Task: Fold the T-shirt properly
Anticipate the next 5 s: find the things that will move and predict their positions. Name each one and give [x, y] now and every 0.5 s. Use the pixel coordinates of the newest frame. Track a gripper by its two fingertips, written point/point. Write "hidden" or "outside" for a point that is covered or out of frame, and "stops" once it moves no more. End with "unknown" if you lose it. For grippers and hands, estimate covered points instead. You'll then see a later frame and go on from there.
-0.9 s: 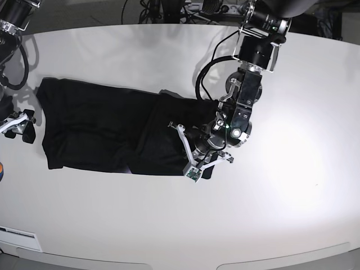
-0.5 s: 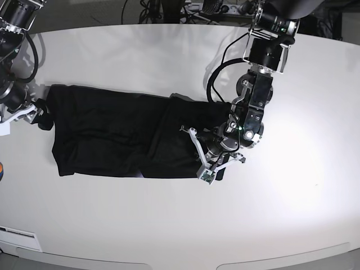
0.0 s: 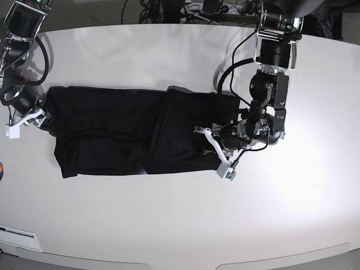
black T-shirt with sun print: [141, 131] [147, 129] [149, 127] [128, 128] [110, 134] [108, 136] [129, 132] [146, 126] [149, 124] stops
robot's left gripper: [196, 138]/[195, 138] [203, 136]/[203, 136] [202, 136]/[202, 136] [199, 144]/[191, 140] [215, 149]/[207, 146] [214, 140]/[207, 136] [214, 140]/[206, 136] [213, 141]/[205, 138] [213, 141]/[206, 138] [219, 140]/[211, 137] [219, 140]/[211, 137]
robot's right gripper: [66, 131]/[56, 126] [90, 133]/[80, 130] [93, 128]/[92, 128] [68, 132]/[66, 132] [37, 154]/[35, 154] [85, 163]/[83, 164] [125, 149]/[123, 149] [194, 123]/[182, 139] [163, 167]/[163, 168] [144, 135]/[143, 135] [169, 130]/[169, 130]

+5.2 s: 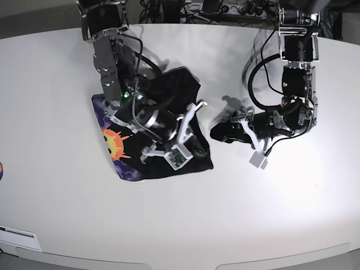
black T-shirt with sun print: [152, 128] [153, 126] [153, 125] [153, 125] [151, 120] [152, 113] [155, 113] stops
robot's left gripper: [218, 140]/[211, 137] [204, 135]/[203, 135] [156, 93]/[156, 92] [162, 94]/[162, 94] [187, 125]/[187, 125] [182, 147]/[181, 146] [188, 134]/[188, 134] [223, 130]/[223, 129] [256, 66]/[256, 65] [257, 14]/[257, 14] [252, 1]/[252, 0]
robot's right gripper: [203, 152]/[203, 153] [178, 191]/[177, 192] [135, 185]/[135, 185] [132, 168]/[132, 169] [102, 113]/[101, 113] [120, 75]/[119, 75] [117, 90]/[116, 90] [113, 80]/[112, 80] [80, 42]/[79, 42] [82, 11]/[81, 11] [95, 3]/[94, 3]

